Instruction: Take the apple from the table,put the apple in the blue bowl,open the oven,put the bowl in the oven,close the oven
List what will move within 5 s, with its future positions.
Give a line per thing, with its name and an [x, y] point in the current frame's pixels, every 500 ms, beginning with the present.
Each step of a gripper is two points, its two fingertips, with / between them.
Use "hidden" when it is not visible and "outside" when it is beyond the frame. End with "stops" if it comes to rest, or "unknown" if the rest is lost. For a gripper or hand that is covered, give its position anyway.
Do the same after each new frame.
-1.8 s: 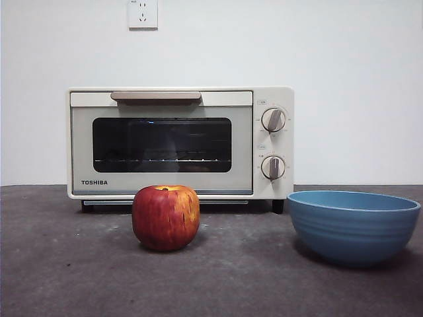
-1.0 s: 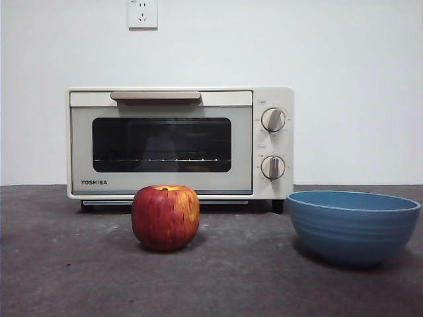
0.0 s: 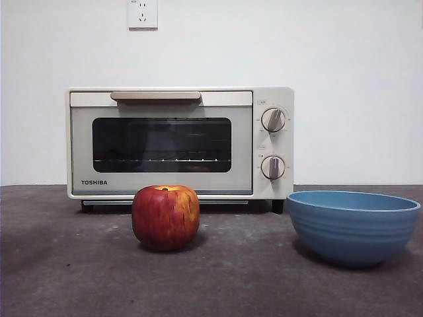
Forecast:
red apple: [165, 218] [165, 218] [165, 218] [166, 218] [169, 218] [189, 143] [307, 111] [334, 185] [341, 218] stops
left gripper: outside outside outside outside outside outside outside outside [1, 24]/[3, 21] [76, 41]/[79, 37] [134, 69]/[138, 65]
right gripper: outside [397, 48]/[402, 52] [244, 117]/[283, 120] [127, 186]/[192, 184] [135, 234]/[199, 218] [156, 156]/[218, 145] [276, 135]/[340, 107] [303, 184]/[361, 171] [306, 151]/[364, 151] [380, 104]/[405, 107] [418, 98]/[422, 101]

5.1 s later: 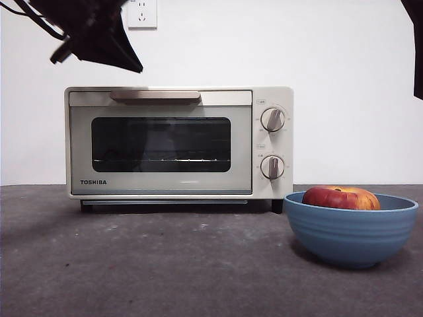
red apple: [342, 219] [342, 219] [342, 219] [342, 219] [342, 219] [342, 219] [343, 219] [282, 187] [207, 107] [182, 115] [195, 122]
blue bowl: [352, 228] [352, 228] [352, 228] [352, 228] [352, 228] [352, 228] [353, 228] [289, 199] [200, 117] [175, 123] [190, 129]
oven door with glass window: [161, 143] [161, 143] [158, 145] [149, 186] [144, 208] stops
left gripper: [139, 72]/[142, 68] [149, 87]/[153, 84] [166, 103]/[171, 100] [160, 133]/[165, 130] [129, 58]/[134, 54] [33, 15]/[39, 11] outside outside outside outside outside
right gripper: [418, 99]/[422, 102] [416, 97]/[422, 99] [417, 102]/[422, 105] [405, 127]/[422, 130] [385, 179]/[422, 182] [386, 213]/[422, 222] [397, 222]/[410, 225] [334, 193]/[343, 196] [241, 125]/[247, 128] [211, 130]/[215, 134] [221, 136]/[226, 139]

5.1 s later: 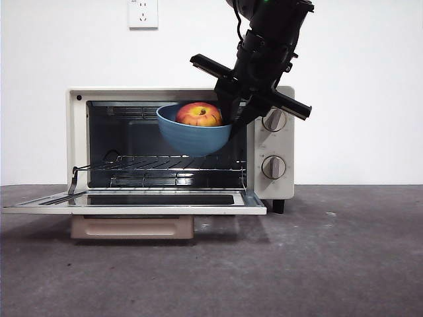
red apple: [198, 123] [198, 130] [194, 141] [192, 141] [192, 141] [192, 141] [193, 139] [196, 132] [198, 135] stops
blue bowl: [194, 129] [196, 136] [189, 146] [188, 146] [187, 146] [187, 146] [188, 144] [192, 138] [193, 139] stops
oven door with glass window: [144, 207] [144, 207] [144, 207] [144, 207] [144, 207] [144, 207] [145, 201] [150, 179] [160, 152] [163, 143] [163, 143]
left gripper: outside outside outside outside [1, 75]/[4, 71] [15, 134]/[18, 129] [31, 210]/[35, 206] [51, 200]/[54, 196] [75, 154]/[76, 149] [82, 119]/[84, 115] [55, 89]/[58, 84]
right gripper: [224, 137]/[229, 140] [223, 142]/[227, 146] [217, 138]/[231, 145] [213, 129]/[227, 136] [231, 42]/[245, 47] outside outside outside outside outside [332, 2]/[335, 7]

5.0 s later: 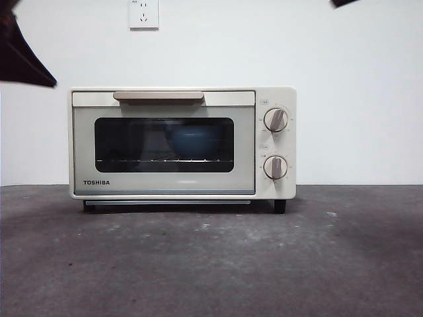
right gripper: [332, 2]/[335, 7] [303, 3]/[308, 8] [294, 6]/[299, 11] [306, 10]/[312, 15] [306, 10]/[312, 15] [306, 10]/[312, 15] [306, 10]/[312, 15] [306, 10]/[312, 15] [306, 10]/[312, 15] [307, 10]/[313, 15] [409, 7]/[413, 11]

